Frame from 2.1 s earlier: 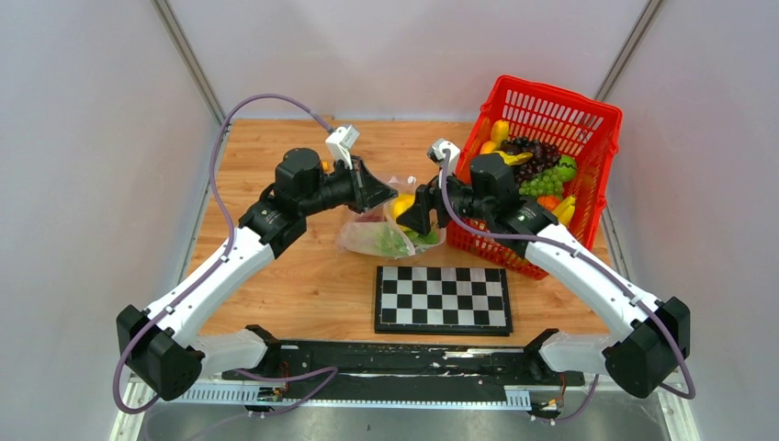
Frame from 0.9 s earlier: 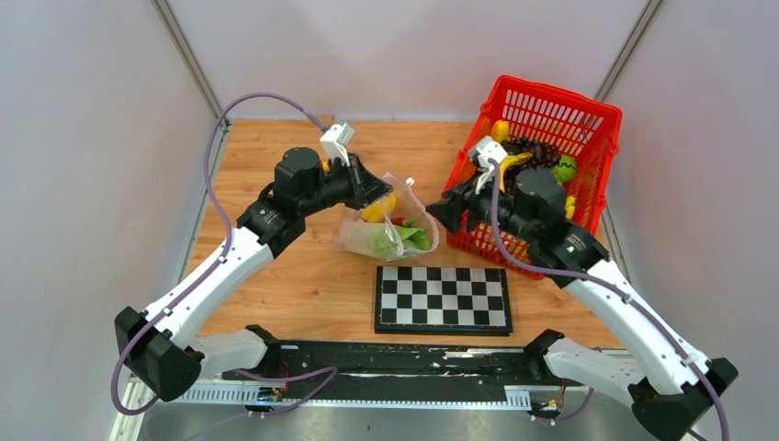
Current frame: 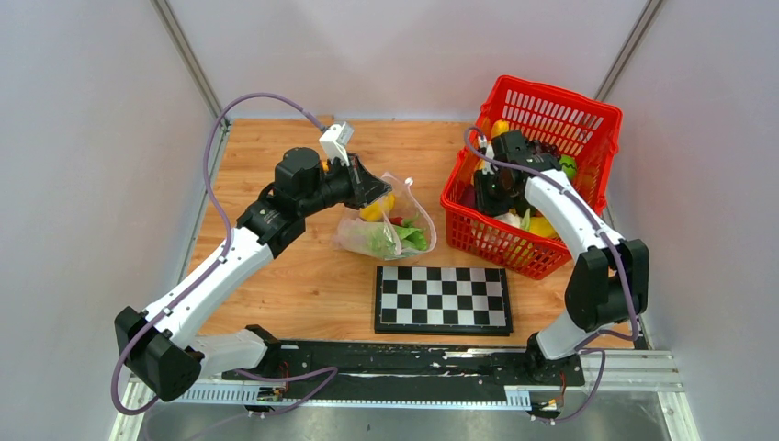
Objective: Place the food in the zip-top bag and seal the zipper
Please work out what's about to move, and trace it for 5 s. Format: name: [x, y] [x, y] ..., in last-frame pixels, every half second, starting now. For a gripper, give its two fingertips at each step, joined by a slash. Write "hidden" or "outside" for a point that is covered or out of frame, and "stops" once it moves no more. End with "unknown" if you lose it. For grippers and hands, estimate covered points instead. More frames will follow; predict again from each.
red plastic basket: [532, 175] [545, 177] stops
purple sweet potato: [469, 196] [484, 204] [489, 204] [491, 197] [496, 181] [485, 180] [452, 195] [419, 218] [411, 212] [404, 212] [390, 213]
robot's right gripper: [477, 217]/[483, 217] [497, 210]/[518, 212] [479, 215]/[502, 218] [480, 211]/[495, 214] [488, 190]/[505, 192] [485, 183]/[500, 180] [433, 213]/[442, 203] [419, 229]/[429, 219] [411, 225]/[423, 215] [405, 220]/[420, 209] [404, 217]/[415, 210]

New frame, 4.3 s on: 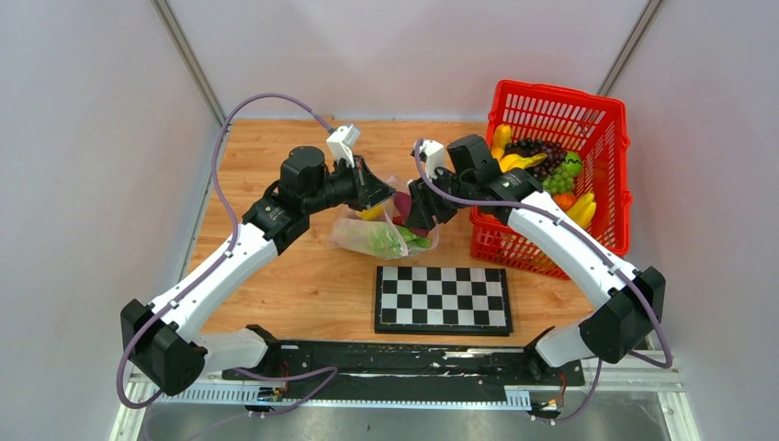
purple sweet potato: [409, 212] [395, 213] [381, 213] stops
robot's right gripper: [409, 223]/[421, 214] [403, 217]/[417, 207] [412, 212]/[424, 204] [491, 170]/[519, 168] [522, 183]/[552, 191] [502, 192]/[524, 199] [509, 195]/[534, 201] [495, 216]/[516, 220] [531, 186]/[561, 194] [554, 183]/[580, 196] [555, 177]/[574, 186]

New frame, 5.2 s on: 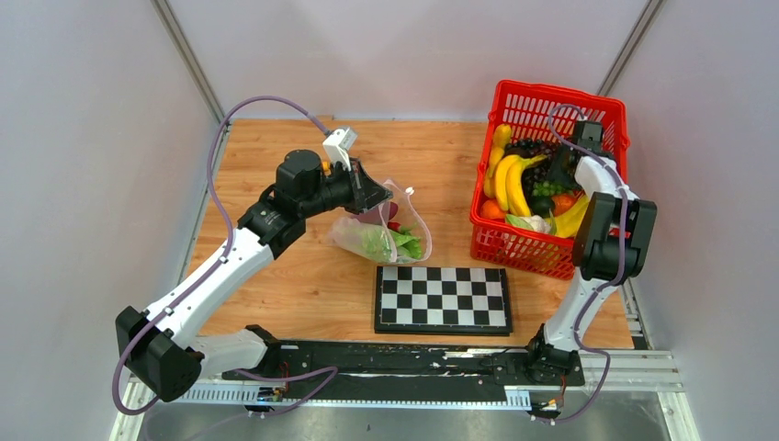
green grape bunch: [553, 184] [545, 175] [538, 166] [525, 158] [475, 170] [429, 198] [408, 219] [403, 226] [395, 223] [386, 222] [378, 224]
robot's right gripper: [553, 181]/[567, 186] [555, 176]/[562, 178] [548, 162]/[555, 164] [531, 152]/[536, 152] [467, 164]/[471, 161] [429, 199]/[431, 195] [409, 217]/[411, 213] [404, 210]/[407, 207] [391, 208]/[399, 204] [398, 224]/[414, 212] [400, 225]/[401, 224]

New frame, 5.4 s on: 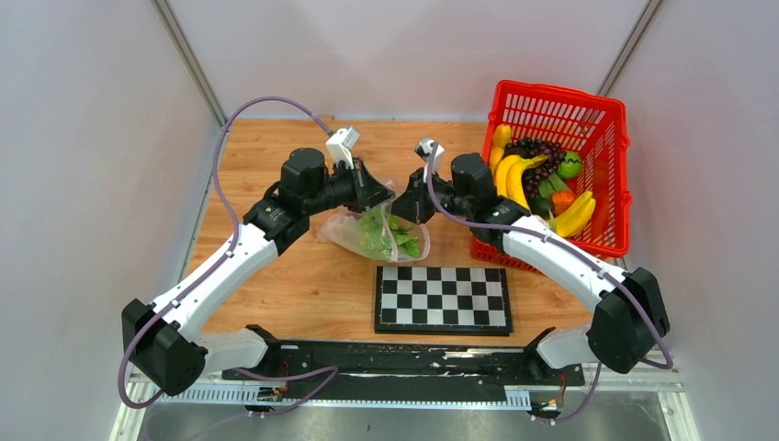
red plastic basket: [550, 178] [550, 178] [550, 178] [550, 178] [549, 178] [541, 179] [532, 180] stops
dark green avocado: [540, 205] [540, 205] hidden hidden hidden hidden hidden hidden [517, 203] stops
robot's right gripper: [387, 208]/[388, 208] [385, 218]/[392, 214] [396, 210]/[406, 204] [423, 198]/[440, 191] [475, 178]/[507, 177] [486, 187]/[517, 190] [449, 203]/[474, 201] [472, 186]/[503, 184] [524, 177]/[555, 187] [527, 185]/[556, 194] [521, 189]/[548, 196]

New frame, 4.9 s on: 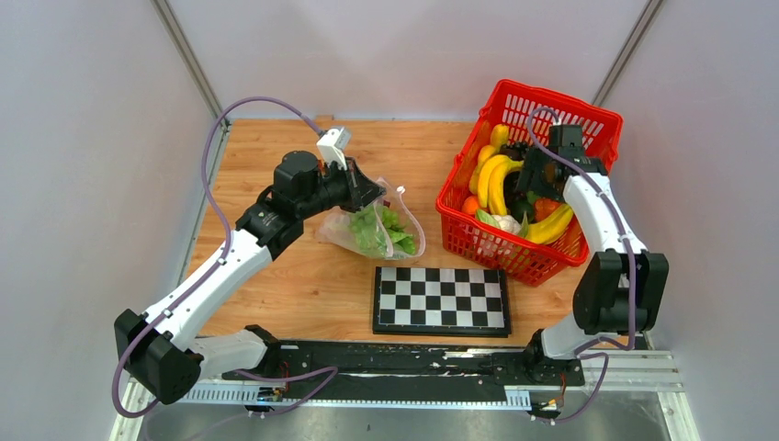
dark green avocado: [517, 203] [517, 203] [517, 202] [516, 198] [514, 187] [519, 168] [507, 156] [492, 169] [477, 193] [470, 197] hidden
robot's right gripper: [523, 190]/[551, 197] [503, 199]/[528, 206] [513, 186]/[543, 194] [504, 210]/[524, 215] [519, 176]/[541, 182] [517, 154]/[538, 160] [497, 153]/[515, 157] [482, 166]/[498, 170] [469, 185]/[493, 188] [466, 179]/[485, 175] [408, 230]/[420, 219]

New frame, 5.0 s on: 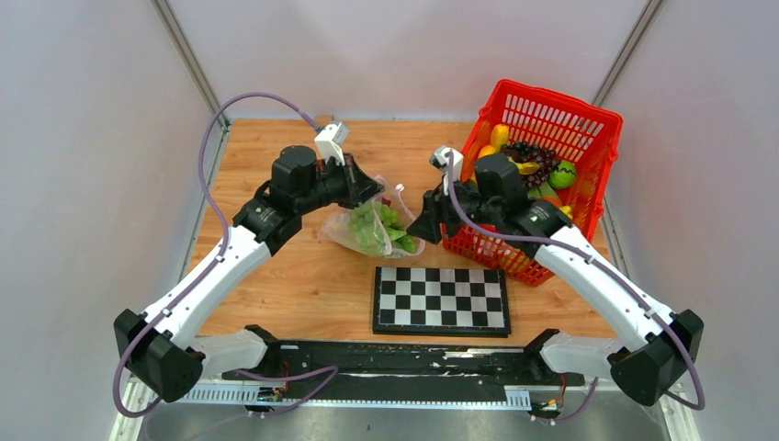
clear zip-top bag: [375, 224] [379, 223] [375, 205] [369, 196] [366, 196] [362, 195] [350, 196] [352, 196] [347, 205] stops
red plastic basket: [532, 180] [533, 180] [531, 180] [529, 180] [529, 180] [529, 180] [529, 180] [529, 180] [530, 180] [533, 180] [562, 178]
yellow bell pepper: hidden [375, 197] [376, 191] [374, 185] [371, 184] [370, 184] hidden [376, 204] [374, 219] stops
purple sweet potato: [357, 217] [373, 209] hidden hidden hidden hidden hidden hidden [354, 210] [353, 205] [352, 202]
green grape bunch: [366, 220] [369, 220] [368, 203] [365, 193] [362, 188] [356, 184] [348, 182] [349, 186] [345, 196] [341, 192] [340, 190]
dark green avocado: hidden hidden [466, 200] [466, 200] [466, 200] [466, 200] [466, 200] [466, 200] [466, 200] [470, 201] [500, 208]
green leafy lettuce: [379, 238] [383, 238] [377, 223] [371, 214] [369, 212] [363, 211] [349, 212] [341, 210] [328, 218] stops
robot's left gripper: [384, 187]/[384, 187] [378, 184]/[378, 184] [364, 175]/[364, 175] [343, 171]/[364, 177] [332, 183]/[352, 187] [346, 190]/[346, 190] [332, 171]/[332, 171] [324, 173]/[324, 173] stops
robot's right gripper: [409, 229]/[420, 218] [413, 231]/[418, 227] [394, 194]/[394, 193] [376, 176]/[377, 176] [376, 172]/[377, 171] [374, 172]/[375, 172] [372, 173]/[373, 172] [368, 183]/[387, 173] [399, 182]/[416, 174] [395, 190]/[409, 184] [435, 199]/[455, 191]

